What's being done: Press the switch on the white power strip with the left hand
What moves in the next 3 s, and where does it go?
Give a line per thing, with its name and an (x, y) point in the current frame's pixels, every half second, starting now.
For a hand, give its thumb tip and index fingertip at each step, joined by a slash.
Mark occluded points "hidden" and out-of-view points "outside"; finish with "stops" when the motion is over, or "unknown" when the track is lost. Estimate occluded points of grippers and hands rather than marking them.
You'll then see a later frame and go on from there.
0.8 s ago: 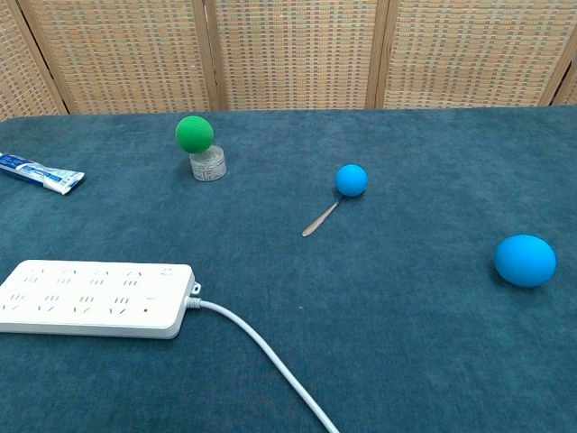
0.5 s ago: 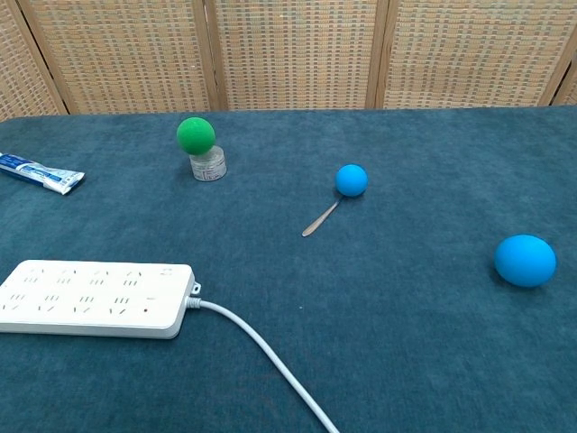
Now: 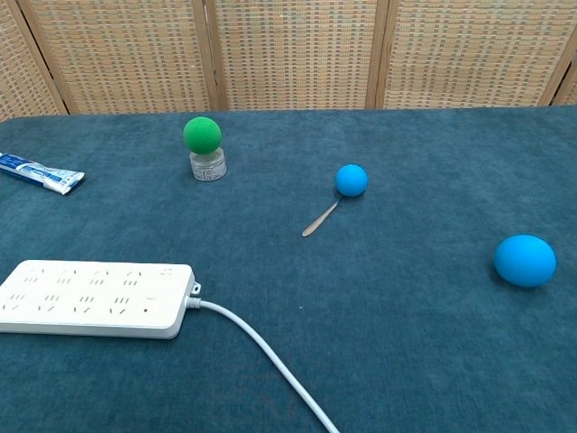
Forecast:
left robot hand: outside (8, 284)/(75, 266) (78, 291)/(134, 281) (97, 304)/(150, 295) (87, 283)/(141, 274) outside outside

